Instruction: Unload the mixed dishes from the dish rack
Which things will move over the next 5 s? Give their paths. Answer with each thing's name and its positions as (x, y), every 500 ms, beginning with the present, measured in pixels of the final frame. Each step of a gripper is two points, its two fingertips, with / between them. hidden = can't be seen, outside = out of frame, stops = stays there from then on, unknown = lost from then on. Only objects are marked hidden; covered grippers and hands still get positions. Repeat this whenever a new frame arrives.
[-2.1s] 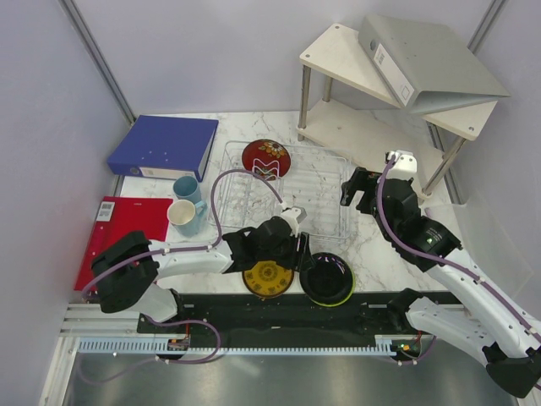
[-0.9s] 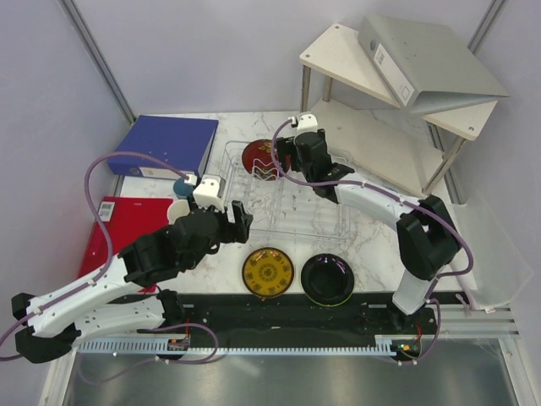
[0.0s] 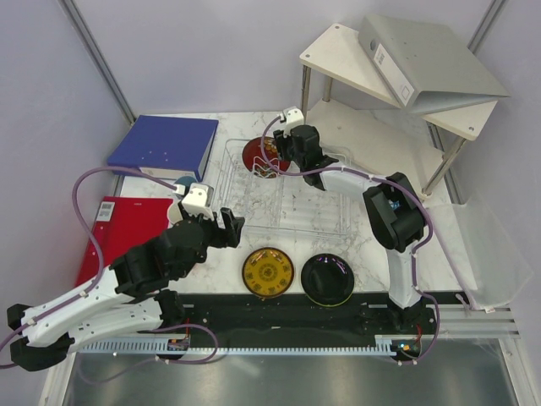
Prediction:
red floral plate: (266, 157) (267, 156) (269, 155) (276, 149) (308, 183) (316, 217) (297, 220) stops
robot's left gripper: (218, 213)/(243, 218) (218, 213)/(244, 218) (217, 215)/(242, 220) (218, 215)/(243, 220) (217, 213)/(242, 217) (223, 211)/(248, 215) (225, 212)/(249, 216) (238, 211)/(266, 218) (263, 202)/(290, 208) stops
robot's right gripper: (278, 145)/(290, 140) (280, 144)/(284, 143) (283, 145)/(287, 143) (289, 135)/(292, 134) (306, 115)/(306, 115) (309, 140)/(309, 140) (311, 159)/(311, 159) (302, 188)/(319, 186) (302, 206)/(323, 204) (302, 218)/(324, 218) (303, 214)/(324, 215)

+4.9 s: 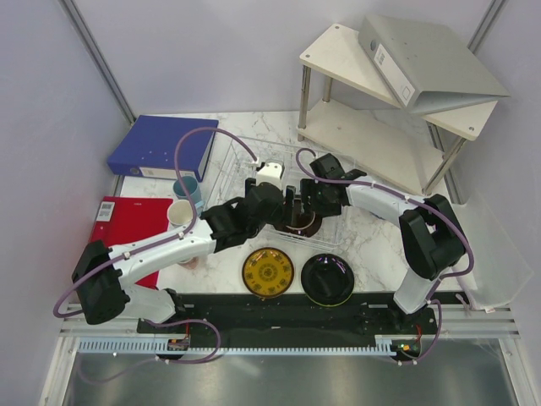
red floral plate: (297, 217) (302, 213) (297, 215) (291, 224) (290, 228) (291, 228) (289, 230) (284, 234) (280, 237) (276, 238) (273, 237)
white wire dish rack: (283, 190) (283, 190) (282, 190) (277, 191) (276, 192) (278, 192) (277, 192) (274, 192) (272, 192) (270, 193) (266, 194)
robot's right gripper: (302, 215)/(323, 215) (308, 210)/(331, 210) (301, 210)/(323, 210) (296, 214)/(314, 215) (295, 210)/(313, 211) (302, 218)/(323, 218) (293, 222)/(312, 224) (291, 223)/(305, 224) (292, 222)/(302, 223) (289, 224)/(297, 225) (286, 224)/(292, 224)

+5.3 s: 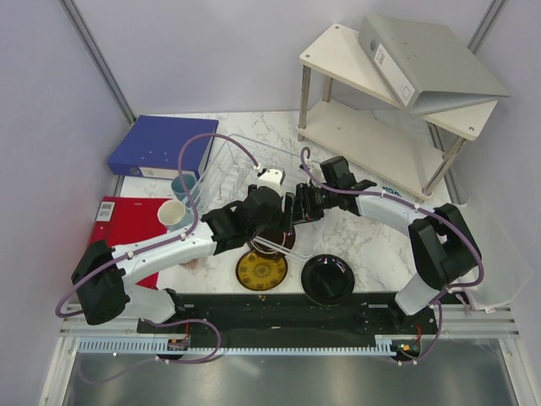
red floral plate: (271, 236) (270, 237) (269, 239) (269, 241) (266, 246) (267, 247) (269, 245) (269, 244) (269, 244) (270, 245) (272, 251)
white wire dish rack: (265, 195) (264, 196) (263, 198) (263, 199) (263, 202) (263, 203) (263, 203) (263, 203) (264, 203) (273, 209) (297, 225)
yellow patterned plate: (261, 269) (259, 270) (256, 271) (255, 272) (249, 274) stops
glossy black plate: (327, 279) (327, 279) (327, 279) (327, 279) (327, 279) (327, 279) (327, 279) (327, 279) (327, 279) (331, 285) (343, 305)
robot's left gripper: (270, 209)/(293, 215) (270, 210)/(292, 215) (270, 210)/(292, 215) (270, 210)/(292, 215) (269, 211)/(290, 216) (265, 213)/(286, 218) (250, 212)/(264, 214) (232, 223)/(250, 225) (232, 241)/(249, 237) (243, 233)/(243, 233) (246, 236)/(246, 236)

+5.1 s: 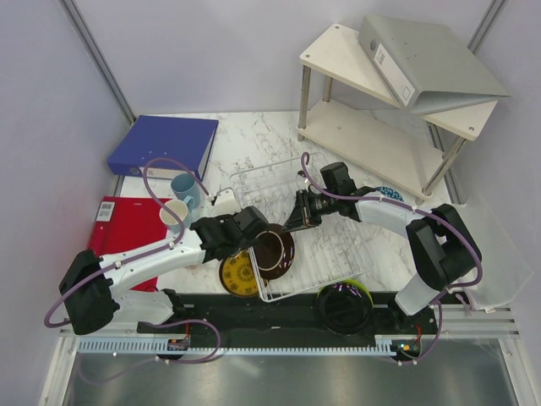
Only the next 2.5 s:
red floral plate: (272, 251) (272, 250) (270, 246) (267, 243) (259, 246) (249, 249)
white wire dish rack: (300, 228) (301, 225) (302, 215) stops
yellow patterned plate: (244, 272) (244, 272) (245, 269) (241, 264) (234, 255) (234, 255)
robot's left gripper: (246, 236)/(246, 236) (247, 233)/(247, 233) (254, 218)/(254, 218) (245, 211)/(251, 209) (241, 215)/(251, 211) (231, 205)/(252, 200)
robot's right gripper: (284, 230)/(285, 230) (284, 229)/(286, 230) (285, 228)/(286, 228) (288, 224)/(289, 224) (286, 222)/(297, 223) (299, 170)/(316, 169)

